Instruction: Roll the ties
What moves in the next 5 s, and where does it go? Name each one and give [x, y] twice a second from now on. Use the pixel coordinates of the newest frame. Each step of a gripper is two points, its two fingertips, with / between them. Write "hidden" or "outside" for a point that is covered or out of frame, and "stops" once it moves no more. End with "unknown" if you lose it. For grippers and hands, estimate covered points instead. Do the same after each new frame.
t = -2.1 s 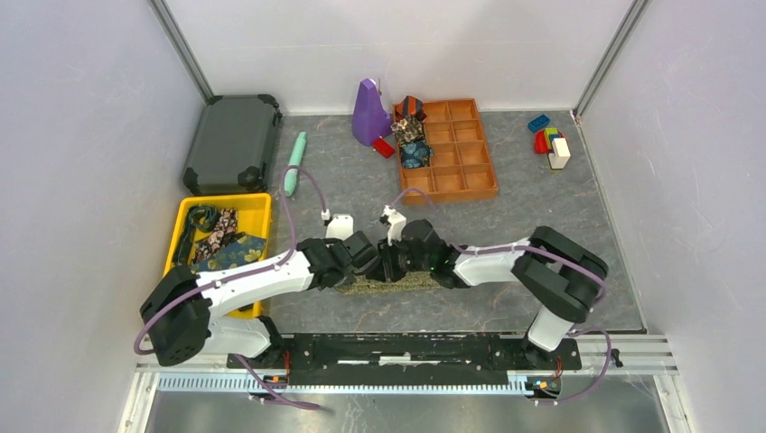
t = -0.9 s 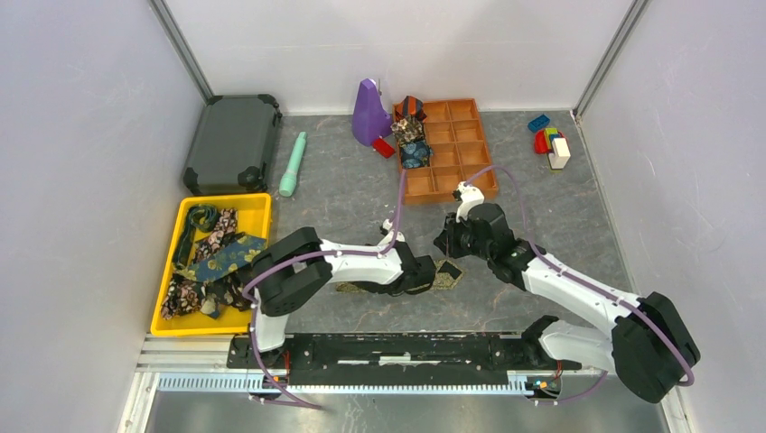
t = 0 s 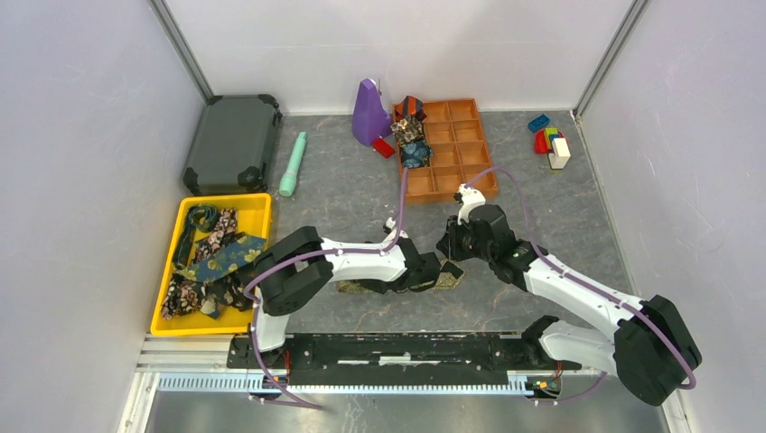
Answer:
robot's left gripper: [348, 274]/[362, 280] [347, 268]/[374, 276] [319, 274]/[348, 273] [316, 279]/[343, 274] [322, 280]/[347, 275] [326, 282]/[350, 277] [327, 280]/[352, 276] [333, 278]/[357, 276] [342, 279]/[363, 277] [349, 281]/[365, 279] [353, 280]/[366, 279]
robot's right gripper: [438, 245]/[440, 244] [429, 243]/[434, 242] [387, 261]/[396, 257] [363, 272]/[376, 267] [356, 275]/[367, 272] [358, 276]/[368, 274] [363, 277]/[371, 275] [368, 278]/[375, 276] stops

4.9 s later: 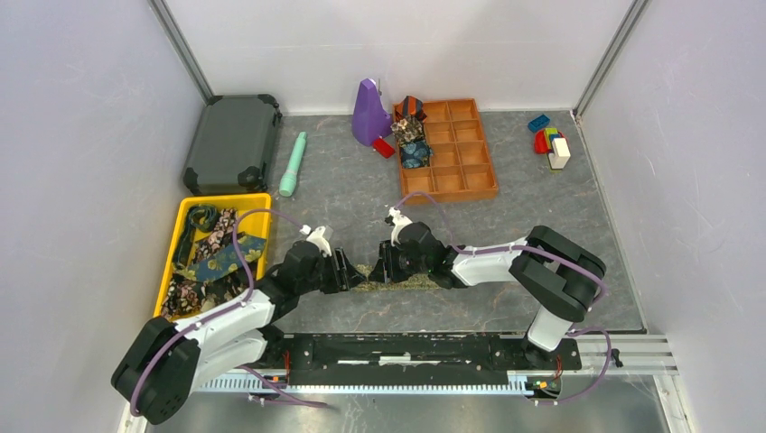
robot's left gripper: [353, 280]/[366, 278] [356, 278]/[366, 277] [357, 277]/[363, 276] [352, 281]/[359, 280] [353, 286]/[359, 285] [351, 285]/[358, 284] [347, 282]/[354, 281] [343, 280]/[350, 280] [341, 279]/[349, 279] [341, 277]/[350, 277] [345, 274]/[353, 274]
robot's right gripper: [372, 277]/[376, 275] [372, 275]/[377, 274] [371, 274]/[381, 272] [376, 267]/[386, 263] [390, 276]/[398, 273] [384, 275]/[394, 270] [367, 283]/[371, 280] [361, 281]/[364, 278] [375, 273]/[379, 271] [380, 274]/[384, 272] [385, 275]/[389, 274]

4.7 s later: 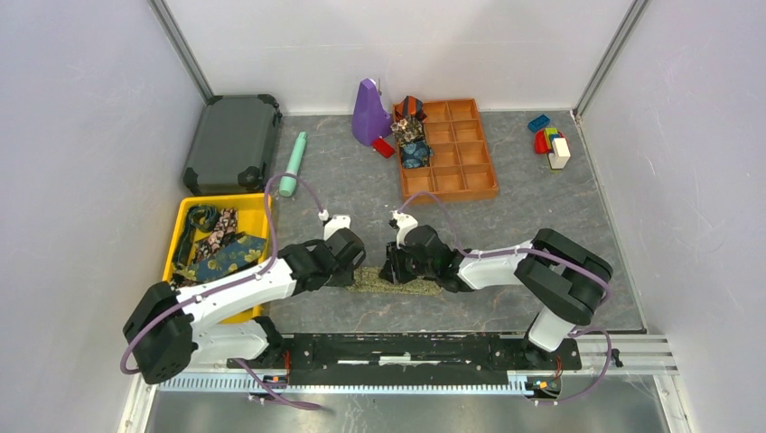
robot's left gripper: [342, 275]/[351, 275] [342, 274]/[351, 275] [341, 273]/[350, 275] [345, 272]/[353, 275] [352, 275]/[359, 278] [355, 277]/[366, 282] [355, 274]/[378, 283] [340, 267]/[368, 271] [316, 271]/[340, 269] stops
robot's right gripper: [381, 275]/[384, 273] [388, 273]/[392, 271] [404, 254]/[410, 252] [423, 246]/[432, 244] [430, 242]/[442, 240] [431, 244]/[444, 241] [429, 245]/[443, 242] [410, 253]/[429, 249] [369, 270]/[387, 265] [355, 273]/[369, 270] [358, 272]/[370, 269]

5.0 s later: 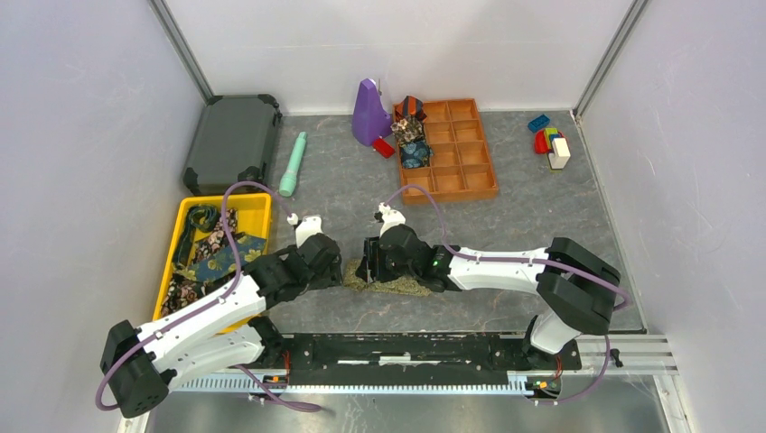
robot's left gripper: [317, 275]/[339, 272] [324, 273]/[346, 271] [332, 273]/[353, 271] [341, 272]/[362, 270] [348, 273]/[368, 271] [352, 274]/[370, 272] [356, 273]/[373, 272] [360, 272]/[370, 272] [356, 270]/[364, 270] [344, 269]/[354, 269] [339, 269]/[349, 269]
robot's right gripper: [358, 272]/[370, 269] [362, 272]/[371, 270] [369, 272]/[377, 270] [372, 272]/[379, 271] [374, 271]/[381, 270] [375, 272]/[382, 271] [376, 272]/[382, 271] [376, 272]/[382, 271] [371, 270]/[379, 268] [364, 269]/[369, 268] [368, 274]/[372, 273]

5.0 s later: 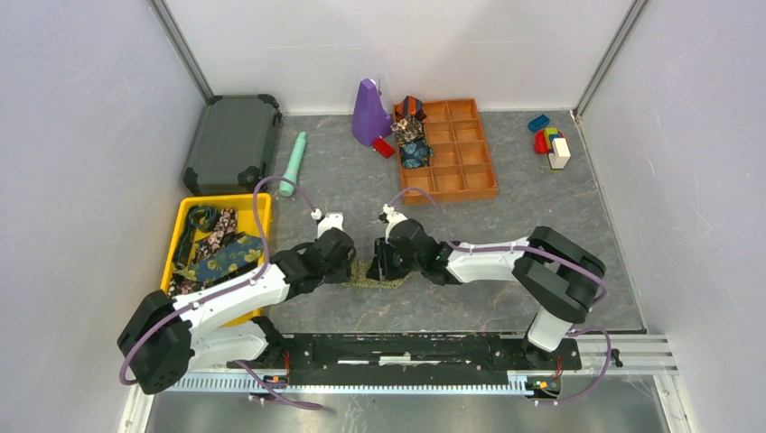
robot's left gripper: [339, 269]/[349, 269] [339, 267]/[349, 268] [343, 266]/[353, 268] [348, 266]/[357, 270] [347, 267]/[361, 272] [347, 267]/[367, 274] [348, 262]/[374, 269] [344, 256]/[375, 263] [328, 251]/[361, 255] [307, 258]/[340, 260] [303, 262]/[336, 264]
robot's right gripper: [368, 274]/[372, 273] [396, 262]/[401, 261] [410, 258]/[415, 258] [416, 258]/[421, 257] [417, 259]/[422, 258] [418, 260]/[423, 259] [412, 254]/[419, 253] [399, 250]/[409, 248] [369, 254]/[385, 250] [347, 262]/[367, 257] [352, 264]/[365, 261]

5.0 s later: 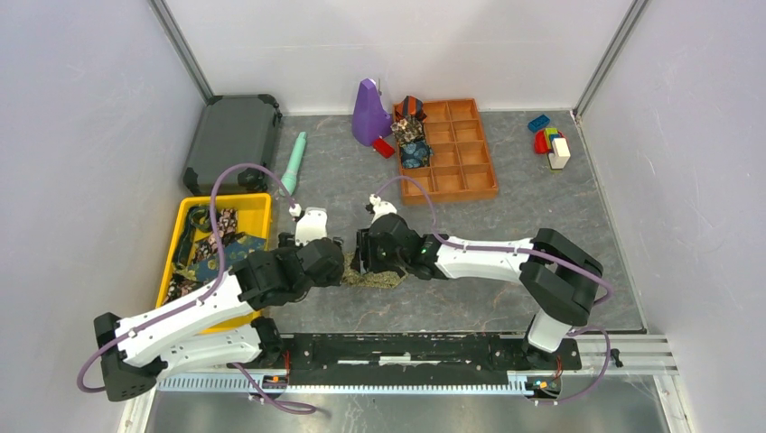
robot's left gripper: [303, 262]/[336, 265] [312, 263]/[344, 264] [330, 267]/[359, 267] [342, 268]/[368, 267] [347, 268]/[370, 268] [355, 269]/[373, 269] [357, 269]/[367, 269] [349, 265]/[362, 266] [349, 259]/[364, 263] [351, 257]/[364, 264] [352, 259]/[372, 272]
robot's right gripper: [353, 264]/[366, 262] [366, 266]/[377, 264] [372, 267]/[381, 265] [373, 268]/[381, 267] [374, 269]/[382, 268] [376, 270]/[383, 269] [379, 270]/[387, 268] [400, 258]/[410, 256] [420, 259]/[432, 257] [434, 258]/[446, 257] [439, 257]/[451, 256]

